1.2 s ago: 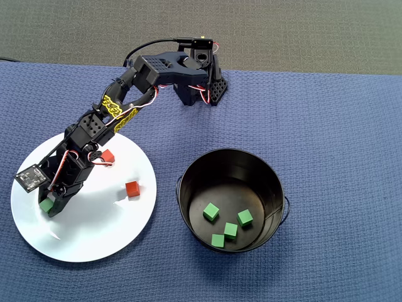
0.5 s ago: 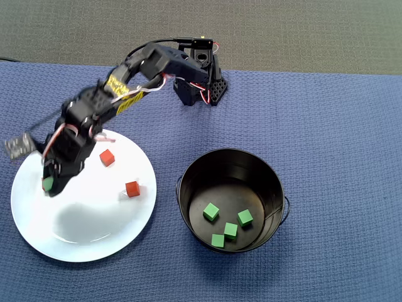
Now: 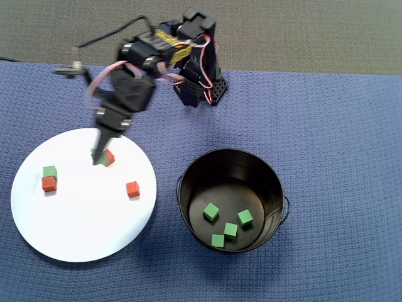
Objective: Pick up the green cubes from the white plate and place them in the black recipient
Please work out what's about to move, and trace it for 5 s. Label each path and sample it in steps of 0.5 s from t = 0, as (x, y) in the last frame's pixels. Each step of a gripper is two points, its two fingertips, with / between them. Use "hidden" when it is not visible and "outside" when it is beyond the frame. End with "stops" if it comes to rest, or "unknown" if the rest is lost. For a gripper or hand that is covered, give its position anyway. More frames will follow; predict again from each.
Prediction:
green cube: (99, 157) (177, 183) (222, 196) stops
green cube: (50, 172) (50, 172) (50, 172) (50, 172) (50, 172) (50, 172) (50, 172) (50, 172) (50, 172) (50, 172) (57, 166)
green cube: (245, 218) (252, 216) (257, 215) stops
green cube: (231, 230) (231, 237) (232, 242) stops
gripper: (96, 160)/(95, 161) (219, 184)/(220, 188) (126, 168)/(135, 180) (55, 157)/(64, 172) (79, 153)/(80, 157) (71, 151)/(71, 151) (66, 157)/(66, 170) (65, 163)/(67, 175) (55, 168)/(57, 181) (48, 170)/(49, 184) (45, 168)/(45, 176)

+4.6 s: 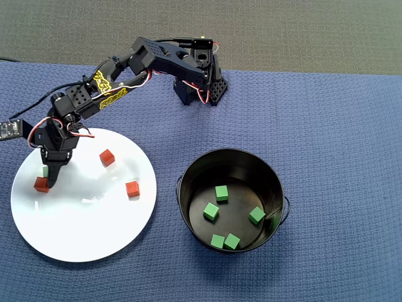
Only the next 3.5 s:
green cube: (50, 172) (58, 165) (67, 157) (76, 150) (205, 182) (208, 198) (211, 213) (214, 226)
gripper: (46, 169)/(47, 183) (45, 168)/(45, 174) (47, 165)/(47, 167) (70, 151)/(70, 153) (201, 184)/(202, 185) (218, 185)/(227, 202) (193, 143)/(194, 147) (193, 128)/(193, 128)

